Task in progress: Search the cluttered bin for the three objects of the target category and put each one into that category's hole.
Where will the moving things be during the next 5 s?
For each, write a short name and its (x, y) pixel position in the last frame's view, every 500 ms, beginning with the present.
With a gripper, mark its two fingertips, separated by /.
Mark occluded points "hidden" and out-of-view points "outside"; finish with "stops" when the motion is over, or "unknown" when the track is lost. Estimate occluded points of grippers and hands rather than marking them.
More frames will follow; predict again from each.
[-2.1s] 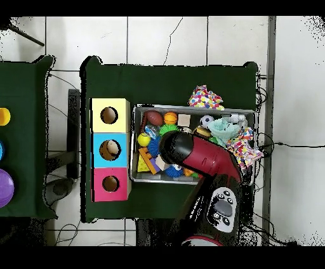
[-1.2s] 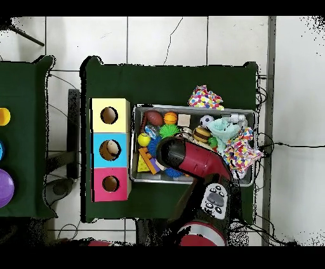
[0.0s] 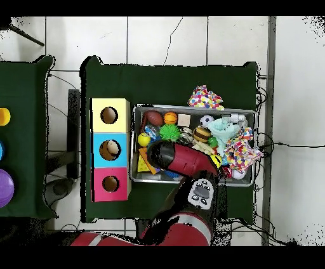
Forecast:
green spiky ball: hidden (181, 149) (181, 149) (180, 147) (182, 151) (197, 143) (212, 136) (225, 137) (229, 147) (227, 149) (226, 150)
gripper: (175, 148)/(181, 155) (173, 150)/(178, 157) (177, 152)/(178, 152) (178, 151)/(178, 151) (180, 156)/(180, 156) (199, 146)/(199, 146) (219, 136)/(219, 136) (230, 140)/(230, 140) (232, 152)/(232, 152) (226, 150)/(233, 158) (226, 149)/(233, 157)

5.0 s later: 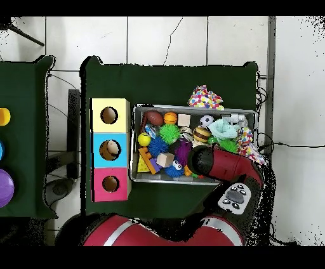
gripper: (226, 150)/(233, 158) (224, 143)/(232, 150) (219, 139)/(227, 147) (204, 139)/(211, 148) (187, 149)/(194, 157) (175, 158)/(181, 166) (172, 160)/(177, 168) (175, 163)/(180, 171) (176, 163)/(182, 172) (182, 162)/(186, 170) (182, 164)/(186, 173)

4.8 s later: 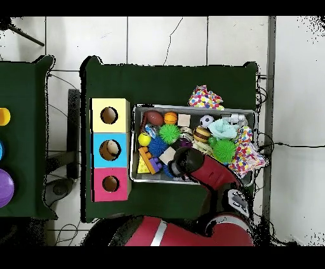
blue spiky ball with eyes: (173, 169) (171, 169) (171, 169) hidden hidden (201, 152) (204, 153) (191, 160) (182, 166) (180, 168) (180, 168)
gripper: (183, 164)/(187, 172) (178, 164)/(182, 172) (180, 168)/(180, 168) (190, 162)/(190, 162) (201, 150)/(201, 150) (213, 140)/(213, 140) (215, 142)/(215, 142) (200, 150)/(200, 150) (188, 159)/(189, 160) (179, 157)/(185, 163) (179, 153)/(186, 160)

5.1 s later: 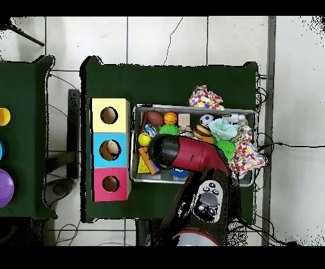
gripper: (180, 150)/(187, 157) (176, 137)/(183, 146) (168, 136)/(174, 145) (163, 137)/(169, 145) (158, 134)/(163, 142) (157, 135)/(162, 143) (154, 146)/(159, 154) (153, 152)/(158, 160) (156, 154)/(160, 162) (160, 156)/(162, 159) (170, 153)/(170, 153)

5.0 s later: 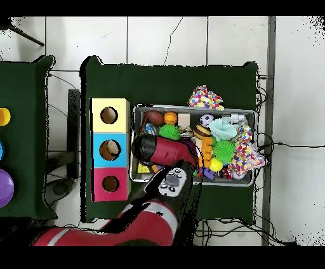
plain blue spiky ball: hidden (181, 142) (205, 129) (203, 132) hidden hidden hidden hidden hidden (170, 160) (164, 167)
gripper: (169, 153)/(169, 153) (190, 143)/(190, 143) (211, 137)/(211, 137) (198, 145)/(198, 145) (182, 149)/(182, 149) (177, 151)/(177, 151) (166, 153)/(166, 153) (168, 161)/(168, 161) (168, 163)/(168, 163) (169, 167)/(169, 167) (161, 177)/(161, 177)

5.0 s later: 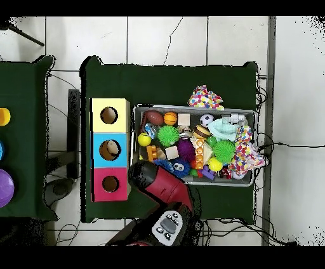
plain blue spiky ball: (164, 167) (159, 170) (156, 170) (164, 169) stops
gripper: (161, 177)/(161, 177) (156, 178)/(156, 178) (152, 176)/(152, 177) (151, 173)/(154, 182) (153, 172)/(157, 181) (172, 163)/(175, 172) (189, 149)/(193, 158) (175, 131)/(180, 140) (165, 119)/(171, 127) (160, 116)/(166, 122) (162, 116)/(169, 122)

